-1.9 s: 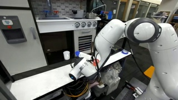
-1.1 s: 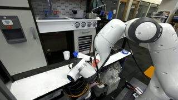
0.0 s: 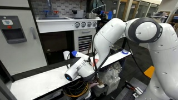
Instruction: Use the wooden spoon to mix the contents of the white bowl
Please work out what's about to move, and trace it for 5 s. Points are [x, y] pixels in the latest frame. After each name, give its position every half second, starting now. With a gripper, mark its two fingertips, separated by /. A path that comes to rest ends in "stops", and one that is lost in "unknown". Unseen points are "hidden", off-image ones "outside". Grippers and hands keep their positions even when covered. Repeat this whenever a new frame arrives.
gripper: [87, 55]/[88, 56] [88, 55]/[90, 55] [88, 55]/[89, 55] [86, 56]/[87, 56] [85, 62]/[86, 62] [85, 61]/[86, 61] [85, 56]/[86, 56] [84, 54]/[85, 55] [82, 53]/[83, 53] [79, 52]/[80, 52] [79, 54]/[80, 54]

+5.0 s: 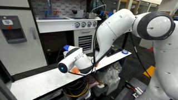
wooden spoon: hidden hidden hidden hidden hidden hidden [69, 53] [68, 57] [67, 62] [65, 68] [64, 70]
gripper: [79, 54]/[80, 54] [82, 56]/[84, 56] [83, 56]/[84, 56] [79, 51]/[80, 52] [74, 49]/[76, 50] [71, 53]/[72, 54] [67, 57]/[68, 57] [65, 60]/[66, 61] [65, 61]/[66, 62] [65, 64]/[66, 64] [67, 64]/[68, 65]

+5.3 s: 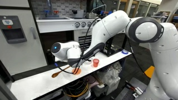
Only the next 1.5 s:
gripper: [72, 62]/[73, 62] [77, 56]/[80, 59] [83, 52]/[88, 58] [90, 48]/[93, 55]

